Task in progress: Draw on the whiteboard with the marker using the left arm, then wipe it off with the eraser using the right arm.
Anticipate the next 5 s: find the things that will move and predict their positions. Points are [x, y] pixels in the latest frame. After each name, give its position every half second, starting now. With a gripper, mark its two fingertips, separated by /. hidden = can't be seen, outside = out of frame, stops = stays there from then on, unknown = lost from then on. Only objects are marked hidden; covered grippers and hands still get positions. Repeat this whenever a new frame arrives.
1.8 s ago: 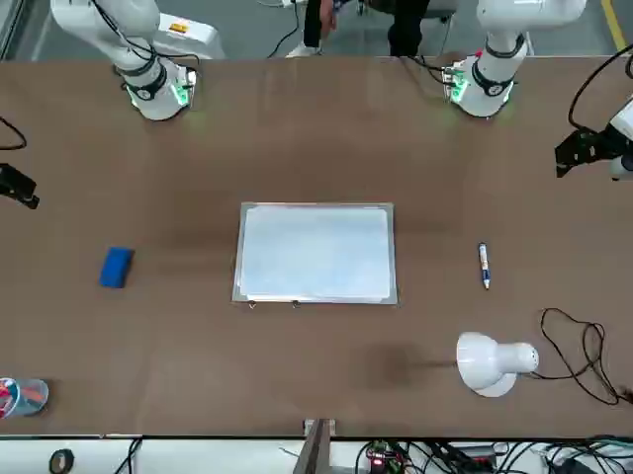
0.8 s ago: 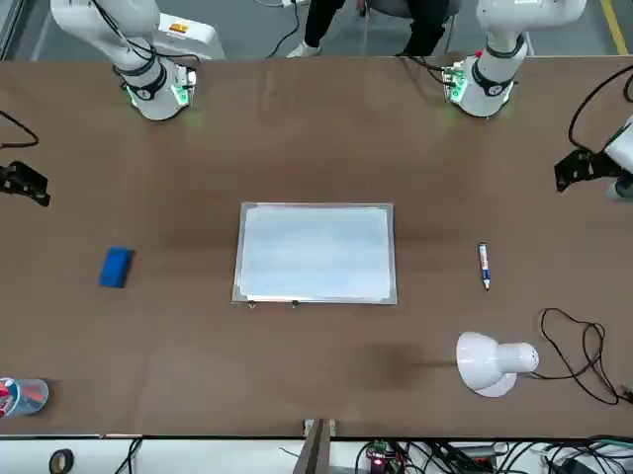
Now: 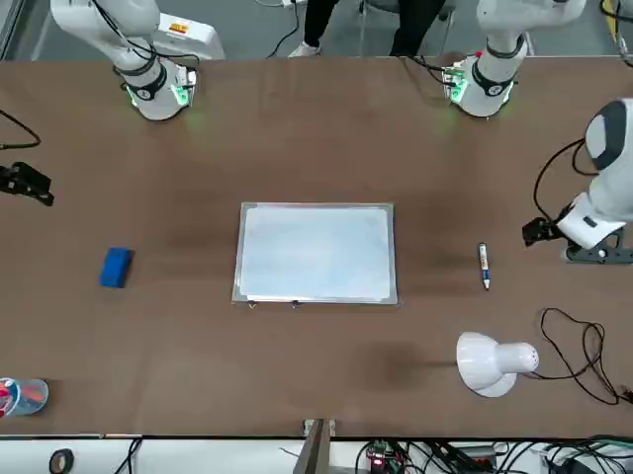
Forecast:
blue and white marker: [484, 266] [484, 266] [484, 266] [484, 266] [484, 266] [484, 266] [484, 266] [484, 266] [479, 267] [459, 264] [405, 245]
right gripper: [524, 237]/[527, 247] [501, 247]/[504, 255] [481, 249]/[489, 256] [478, 256]/[488, 257] [477, 258]/[488, 258] [477, 259]/[489, 259] [478, 260]/[487, 260] [480, 260]/[487, 260] [475, 259]/[482, 259] [454, 254]/[461, 256] [401, 236]/[404, 242]

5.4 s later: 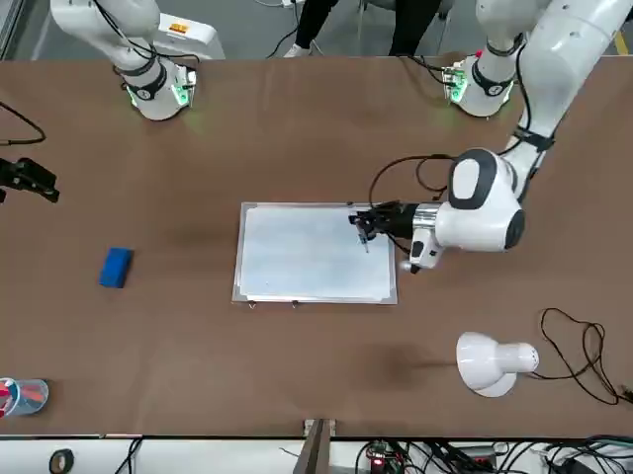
blue and white marker: [358, 227] [324, 230] [299, 236] [292, 237] [287, 235] [284, 233] [284, 233] [284, 233] [284, 234] [286, 237] [289, 240]
right gripper: [353, 218]/[356, 224] [320, 224]/[323, 230] [294, 230]/[296, 236] [286, 229]/[288, 236] [281, 227]/[283, 233] [279, 225]/[281, 231] [279, 225]/[281, 230] [279, 225]/[281, 231] [279, 227]/[281, 233] [282, 230]/[284, 236] [285, 233]/[287, 239]

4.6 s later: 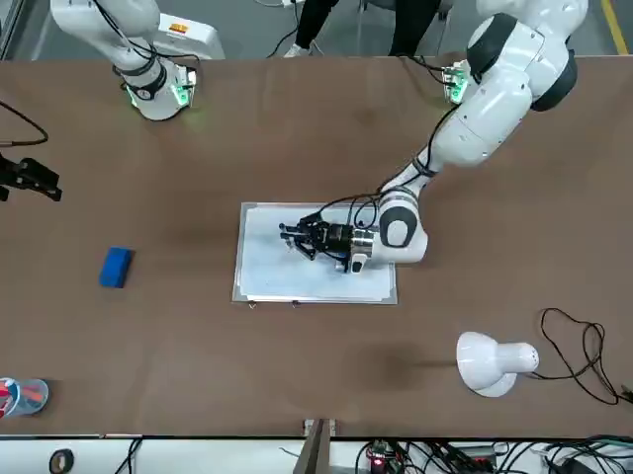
blue and white marker: [287, 238] [290, 240] [293, 239] [296, 238] [300, 240] [302, 245] [303, 251] [314, 257] [341, 261] [388, 264] [463, 266]
left gripper: [61, 192]/[58, 201] [61, 192]/[58, 201] [61, 192]/[58, 201] [61, 192]/[58, 201] [65, 192]/[63, 201] [70, 192]/[67, 201] [71, 192]/[68, 201] [71, 192]/[68, 201] [70, 192]/[67, 201] [66, 200]/[63, 210] [58, 222]/[55, 231]
right gripper: [282, 231]/[284, 237] [286, 233]/[288, 239] [289, 232]/[291, 238] [293, 231]/[294, 237] [297, 233]/[298, 239] [298, 239]/[299, 245] [299, 246]/[299, 252] [310, 251]/[310, 257] [337, 253]/[337, 260] [383, 254]/[383, 262] [456, 254]/[458, 264]

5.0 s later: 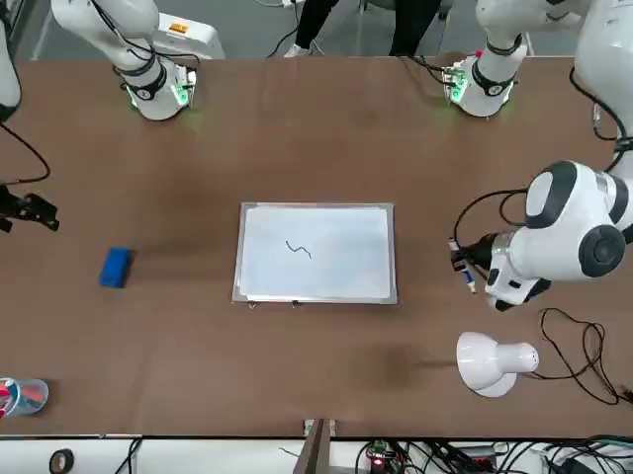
blue and white marker: [463, 266] [475, 267] [488, 268] [500, 270] [500, 269] [493, 266] stops
left gripper: [58, 222]/[55, 231] [74, 227]/[71, 237] [89, 232]/[86, 243] [104, 237]/[102, 249] [109, 244]/[106, 258] [116, 245]/[113, 258] [121, 247]/[117, 260] [129, 256]/[108, 256] [129, 261]/[106, 259] [129, 264]/[104, 262] [130, 266]/[104, 263]
right gripper: [456, 254]/[458, 264] [469, 255]/[473, 262] [482, 256]/[488, 260] [496, 258]/[502, 258] [496, 259]/[502, 259] [489, 258]/[496, 258] [486, 258]/[493, 258] [484, 258]/[494, 258] [477, 258]/[492, 258] [469, 257]/[488, 258] [471, 263]/[486, 262]

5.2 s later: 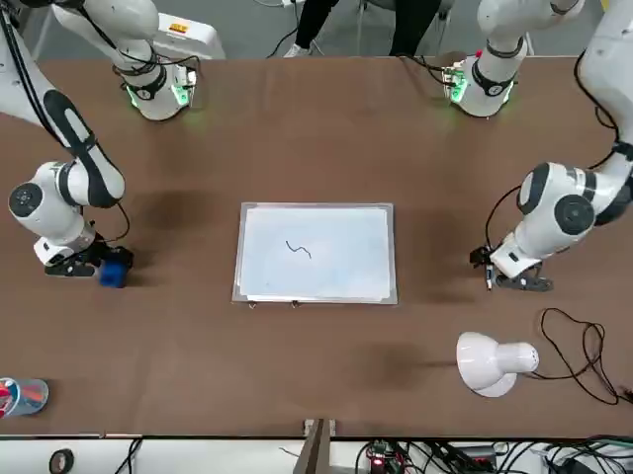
blue eraser: [116, 268] [116, 268] [116, 268] [120, 269] [148, 267] [199, 260] [240, 251] [261, 247] [278, 244] [278, 244] [284, 244]
left gripper: [131, 266]/[104, 263] [130, 266]/[104, 263] [129, 266]/[105, 264] [132, 267]/[108, 265] [159, 266]/[136, 263] [210, 260]/[187, 255] [251, 249]/[229, 246] [272, 246]/[251, 243] [290, 243]/[268, 240] [290, 243]/[268, 240] [296, 242]/[274, 239]
right gripper: [475, 267]/[486, 266] [507, 270]/[509, 263] [554, 252]/[551, 241] [572, 219]/[568, 207] [583, 192]/[580, 181] [578, 178]/[575, 168] [574, 179]/[571, 169] [577, 181]/[574, 171] [579, 182]/[576, 173] [579, 186]/[576, 176] [577, 189]/[574, 179]

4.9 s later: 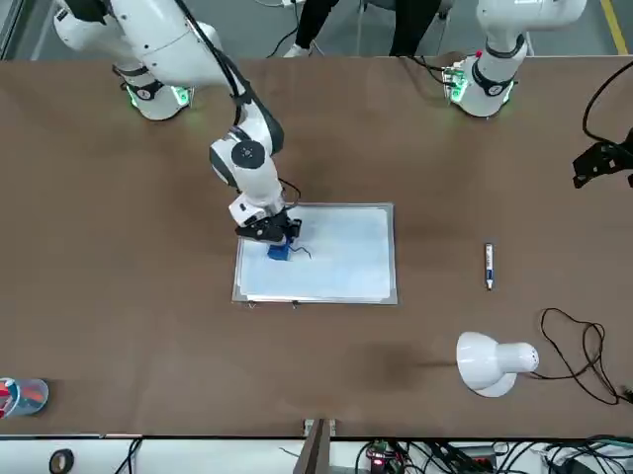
blue eraser: [282, 244] [292, 244] [302, 245] [301, 247] [300, 248] [294, 249] [271, 247] [269, 248] [275, 249] [292, 247] [310, 244]
left gripper: [294, 242]/[272, 239] [304, 242]/[282, 239] [314, 243]/[292, 240] [313, 245]/[291, 242] [312, 247]/[290, 244] [306, 248]/[284, 245] [283, 246]/[262, 243] [281, 247]/[260, 244] [286, 248]/[265, 245] [304, 245]/[282, 242] [321, 242]/[300, 239]

